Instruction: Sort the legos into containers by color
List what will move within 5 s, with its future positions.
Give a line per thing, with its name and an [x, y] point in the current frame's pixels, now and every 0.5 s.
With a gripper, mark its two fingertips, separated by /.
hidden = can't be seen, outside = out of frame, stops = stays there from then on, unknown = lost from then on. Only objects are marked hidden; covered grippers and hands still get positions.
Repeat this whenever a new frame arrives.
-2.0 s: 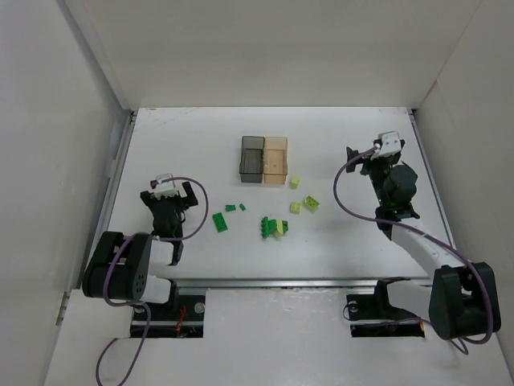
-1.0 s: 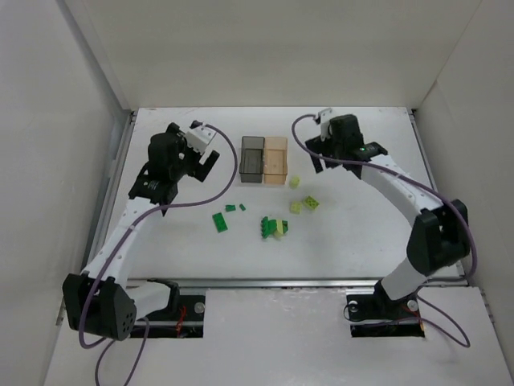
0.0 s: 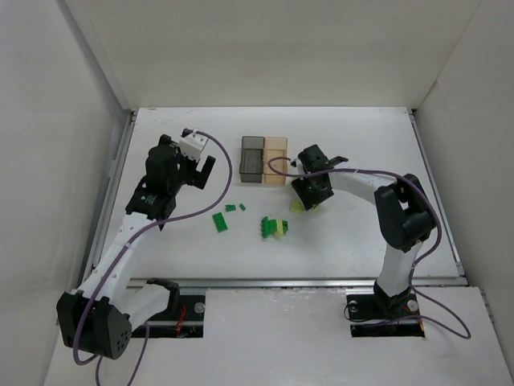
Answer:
large lime lego brick: [311, 203] [311, 203] hidden [275, 168] stops
small lime lego brick: hidden [295, 182] [295, 182] [295, 182] [295, 182] [295, 182] [295, 182] hidden hidden [275, 155] [275, 155]
left gripper: [165, 136]/[211, 158] [165, 138]/[211, 158] [161, 143]/[208, 156] [158, 147]/[206, 158] [157, 148]/[206, 158] [157, 149]/[206, 158] [157, 150]/[205, 159] [157, 153]/[205, 162] [159, 156]/[206, 166] [159, 158]/[207, 167] [164, 160]/[210, 174]
right gripper: [306, 208]/[320, 202] [308, 207]/[318, 203] [295, 152]/[305, 152] [272, 153]/[288, 152] [297, 150]/[317, 154] [296, 173]/[313, 180] [294, 178]/[307, 183] [300, 176]/[310, 179] [282, 158]/[291, 159] [278, 165]/[295, 163] [289, 211]/[307, 209]

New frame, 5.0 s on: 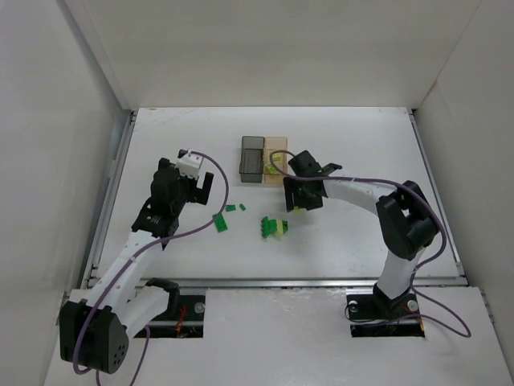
square lime lego brick: [296, 207] [295, 207] hidden [273, 166] stops
flat green lego plate: [220, 222] [220, 222] [220, 222] [220, 222] [220, 222] [220, 222] hidden hidden hidden [251, 145] [250, 158]
left gripper: [164, 159]/[210, 174] [173, 170]/[214, 193] [193, 182]/[220, 219] [205, 181]/[227, 218] [224, 186]/[233, 225] [239, 191]/[219, 228] [240, 208]/[219, 236] [233, 211]/[223, 225] [237, 181]/[229, 196] [245, 148]/[243, 162] [249, 129]/[251, 149]
right gripper: [289, 211]/[308, 209] [290, 207]/[300, 205] [292, 170]/[300, 170] [272, 163]/[286, 161] [275, 155]/[291, 154] [280, 174]/[295, 172] [293, 166]/[308, 164] [294, 166]/[309, 164] [294, 166]/[309, 165] [295, 164]/[310, 163] [297, 163]/[312, 162]

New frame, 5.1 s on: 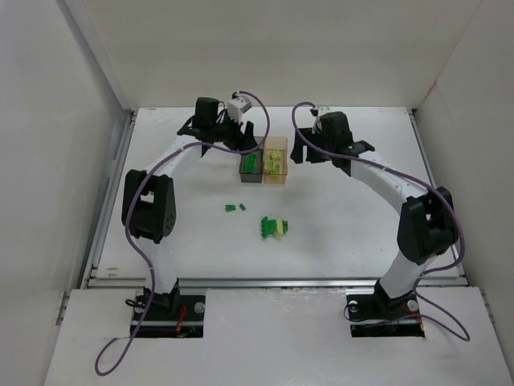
small green lego brick: [230, 207] [230, 207] hidden hidden hidden [255, 167] stops
left gripper: [250, 125]/[253, 149] [244, 159]/[245, 179] [241, 192]/[242, 206] [237, 183]/[234, 194] [245, 151]/[242, 165] [249, 150]/[245, 165] [251, 181]/[238, 202] [253, 198]/[239, 216] [254, 199]/[245, 210] [256, 183]/[252, 193] [252, 138]/[253, 149]
right gripper: [297, 162]/[312, 162] [300, 168]/[315, 167] [300, 172]/[316, 171] [300, 172]/[316, 171] [300, 172]/[315, 171] [300, 171]/[315, 170] [299, 174]/[314, 173] [299, 177]/[314, 176] stops

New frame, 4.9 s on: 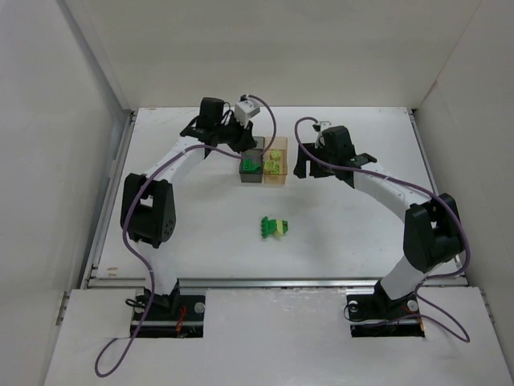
chunky green lego block: [268, 228] [268, 228] [268, 228] [268, 228] [268, 228] [269, 227] [267, 220] [255, 208] [252, 211] stops
rounded lime lego brick: [279, 228] [279, 228] [279, 228] [279, 228] [279, 228] [279, 226] [278, 219] [266, 207] [263, 209] stops
left gripper: [253, 137]/[254, 147] [244, 154]/[244, 168] [233, 174]/[234, 192] [220, 178]/[230, 203] [210, 177]/[229, 210] [208, 178]/[228, 213] [220, 191]/[232, 240] [239, 195]/[228, 232] [245, 200]/[236, 221] [246, 201]/[239, 217] [246, 203]/[241, 214]
right gripper: [300, 178]/[315, 176] [294, 197]/[311, 192] [288, 215]/[307, 207] [281, 220]/[301, 216] [275, 227]/[294, 226] [274, 226]/[290, 225] [272, 219]/[288, 216] [261, 207]/[276, 203] [258, 208]/[273, 205] stops

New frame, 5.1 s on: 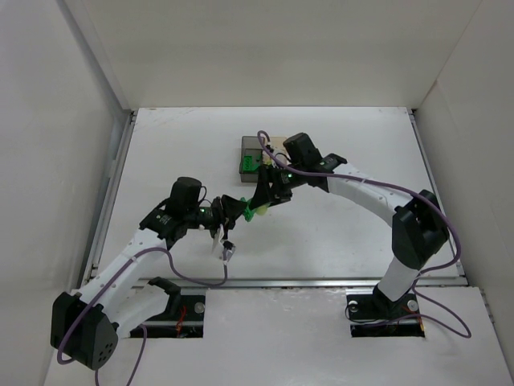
chunky green lego block: [248, 210] [249, 194] [255, 158] [254, 160] [252, 166] stops
rounded lime lego brick: [260, 207] [269, 204] [288, 198] [290, 193] [290, 195] [288, 205] [287, 219] [286, 218] [283, 219] hidden hidden
rounded green lego brick: hidden hidden [281, 197] [283, 192] [282, 194] [280, 205] [278, 218] [277, 218] [275, 219] [278, 219] [277, 210]
left gripper: [246, 203]/[241, 214] [245, 189]/[241, 200] [251, 153]/[247, 165] [249, 134]/[253, 153] [245, 137]/[251, 160] [244, 153]/[249, 173] [243, 170]/[247, 186] [243, 171]/[247, 187] [243, 176]/[247, 191] [243, 178]/[247, 192] [243, 173]/[250, 201]
right gripper: [254, 207]/[271, 204] [263, 203]/[279, 203] [283, 195]/[298, 197] [284, 190]/[299, 191] [283, 192]/[299, 193] [281, 204]/[298, 203] [278, 218]/[296, 215] [286, 222]/[299, 214] [285, 223]/[295, 216] [287, 228]/[296, 222] [286, 219]/[294, 212]

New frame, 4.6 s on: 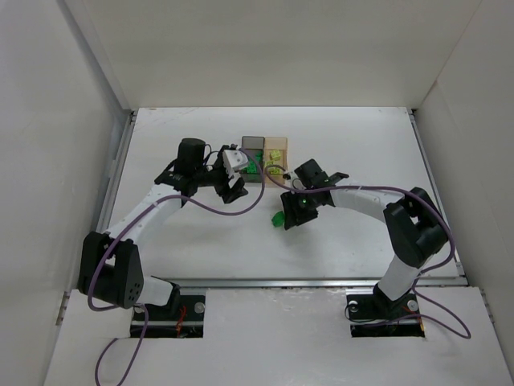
rounded lime lego brick: hidden hidden hidden [278, 187] [277, 187] [276, 187] [288, 195] [293, 198] [290, 196] [289, 208] [286, 216]
rounded green lego brick: [278, 220] [277, 208] [276, 197] [272, 187] [269, 187] [268, 187] [264, 186] [258, 161] [258, 156] stops
left gripper: [243, 179]/[247, 192] [244, 173]/[250, 203] [245, 167]/[254, 214] [254, 171]/[266, 206] [263, 179]/[269, 198] [265, 180]/[267, 196] [262, 179]/[263, 195] [256, 152]/[256, 168] [255, 149]/[257, 168] [250, 171]/[252, 188] [246, 181]/[248, 196]
right gripper: [288, 228]/[296, 222] [286, 217]/[293, 211] [284, 206]/[290, 199] [280, 197]/[286, 189] [277, 198]/[283, 189] [275, 199]/[282, 189] [287, 204]/[292, 196] [291, 206]/[296, 199] [289, 205]/[295, 197] [287, 213]/[296, 208] [283, 213]/[298, 209]

